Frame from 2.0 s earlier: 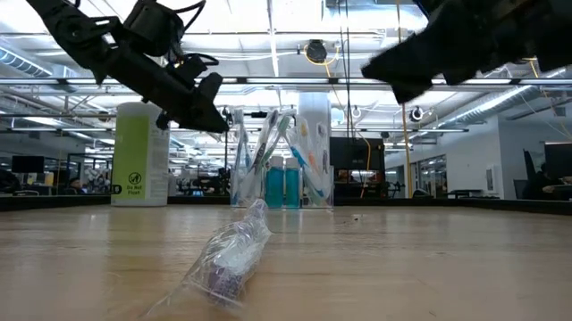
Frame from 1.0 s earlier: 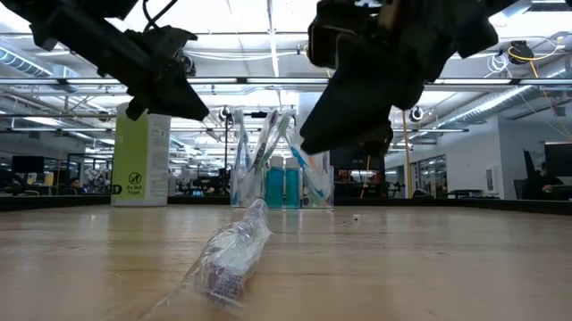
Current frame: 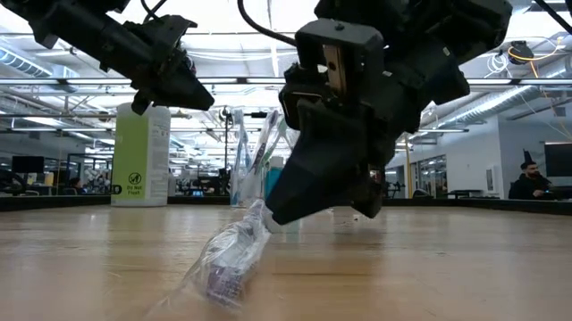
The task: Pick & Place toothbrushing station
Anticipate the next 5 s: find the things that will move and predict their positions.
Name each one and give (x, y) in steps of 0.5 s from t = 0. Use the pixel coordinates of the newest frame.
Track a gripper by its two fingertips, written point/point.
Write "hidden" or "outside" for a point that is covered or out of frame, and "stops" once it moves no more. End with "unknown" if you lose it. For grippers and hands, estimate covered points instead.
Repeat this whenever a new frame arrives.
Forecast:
wrapped purple toothbrush: (238, 250) (229, 250) (220, 250) (211, 251) (209, 251) (209, 251) (222, 247) (234, 243) (229, 180) (240, 40) (285, 57)
robot's right gripper: (274, 207)/(280, 217) (273, 207)/(279, 217) (231, 235)/(239, 244) (222, 234)/(231, 243) (203, 204)/(212, 214) (204, 200)/(213, 208) (189, 229)/(199, 237) (188, 232)/(189, 232) (170, 161)/(170, 161) (209, 3)/(209, 3) (284, 10)/(284, 10)

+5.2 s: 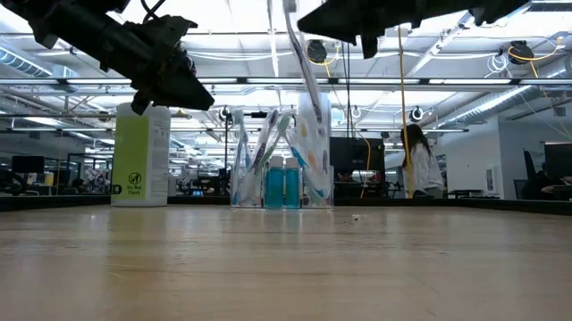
wrapped purple toothbrush: (304, 64) (305, 76) (319, 98) (320, 117) (319, 133) (323, 147) (325, 159) stops
robot's left gripper: (211, 106)/(215, 101) (211, 106)/(215, 101) (212, 103)/(216, 98) (217, 94)/(221, 88) (217, 93)/(221, 88) (217, 93)/(221, 87) (216, 93)/(221, 88) (216, 93)/(220, 88) (215, 93)/(219, 89) (179, 107)/(183, 104) (150, 128)/(151, 125)
robot's right gripper: (299, 26)/(299, 26) (305, 47)/(305, 47) (320, 72)/(320, 72) (323, 87)/(323, 87) (320, 101)/(320, 101) (337, 123)/(337, 123) (331, 146)/(331, 146) (332, 137)/(337, 140) (356, 119)/(362, 125) (404, 97)/(402, 106) (419, 72)/(411, 81)

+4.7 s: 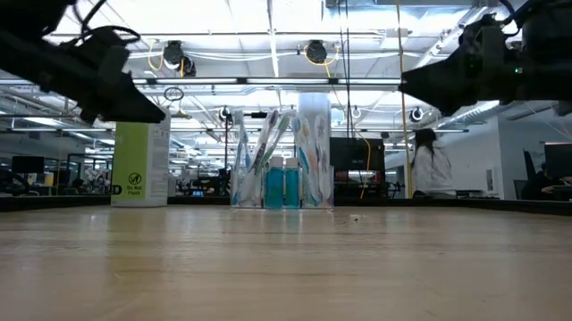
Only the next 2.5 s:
robot's left gripper: (163, 118)/(166, 115) (145, 133)/(147, 130) (136, 141)/(134, 137) stops
robot's right gripper: (408, 97)/(405, 105) (421, 78)/(413, 86) (428, 60)/(431, 69) stops

